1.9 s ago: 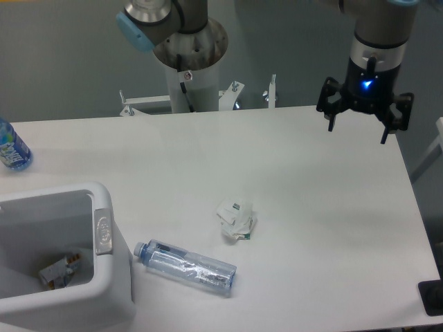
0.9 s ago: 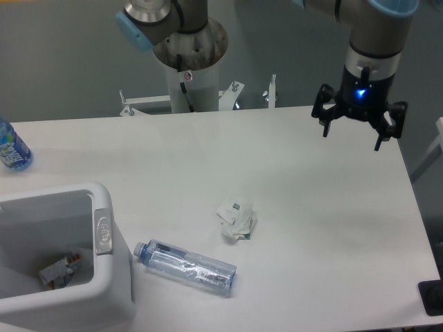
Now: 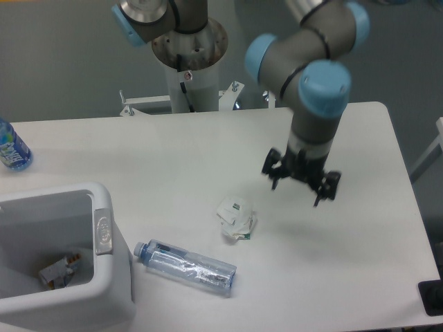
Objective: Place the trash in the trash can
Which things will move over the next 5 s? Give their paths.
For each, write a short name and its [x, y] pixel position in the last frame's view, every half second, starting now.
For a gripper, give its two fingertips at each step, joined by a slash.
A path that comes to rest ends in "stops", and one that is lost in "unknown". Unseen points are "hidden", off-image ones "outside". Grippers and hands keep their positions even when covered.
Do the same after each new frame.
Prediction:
crumpled white wrapper: [237, 220] [237, 220] [237, 220] [237, 220] [239, 223] [242, 221] [267, 212] [292, 217] [247, 225] [144, 230] [46, 231]
gripper: [313, 200]/[275, 185] [289, 220]/[252, 205] [267, 217]/[233, 201] [260, 219]/[228, 204] [248, 215]/[245, 213] [251, 213]/[251, 212] [277, 202]/[276, 202] [307, 198]/[306, 198] [270, 205]/[269, 205] [160, 206]/[159, 206] [54, 212]/[52, 211]

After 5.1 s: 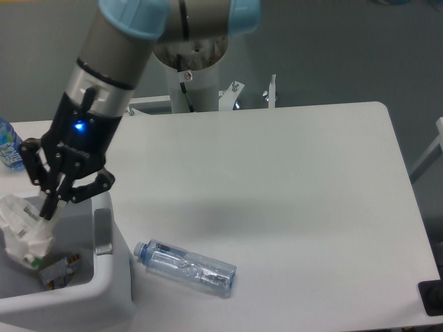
crumpled white wrapper: [25, 232] [48, 263] [53, 270] stops
gripper: [49, 215]/[37, 210] [75, 220]/[16, 194] [157, 222]/[97, 210] [240, 219]/[196, 236] [256, 242]/[224, 269] [237, 257]/[206, 283] [236, 261]/[205, 287] [244, 260]/[217, 287] [246, 265]/[223, 295] [244, 265]/[220, 294] [241, 264]/[217, 294]

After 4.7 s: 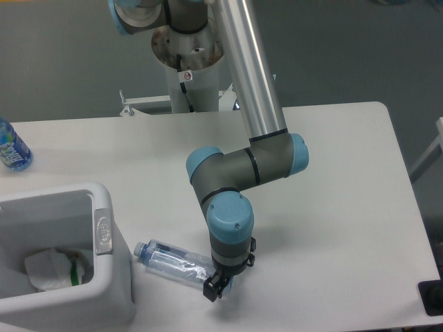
clear plastic bottle: [187, 267] [186, 266] [187, 258] [198, 251] [219, 250] [240, 248] [241, 245] [241, 241] [229, 238] [161, 236] [83, 239]
gripper: [242, 264]/[219, 293] [237, 266]/[215, 293] [232, 268]/[215, 289] [229, 270]/[214, 287] [235, 271]/[220, 288] [288, 267]/[271, 286] [335, 260]/[313, 279] [337, 250]/[308, 266] [284, 261]/[249, 273] [213, 254]/[172, 262] [122, 263]/[77, 268]

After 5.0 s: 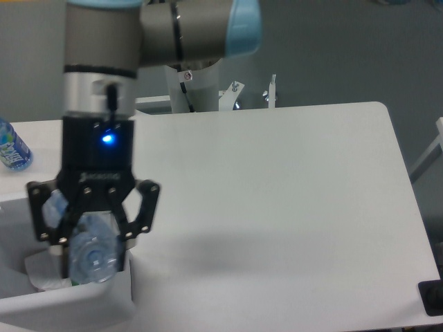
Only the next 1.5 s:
clear plastic bottle: [83, 239] [64, 258] [45, 278] [43, 280]
gripper: [122, 263]/[77, 268] [98, 275]/[25, 281] [112, 269]/[35, 274] [229, 245]/[159, 256]

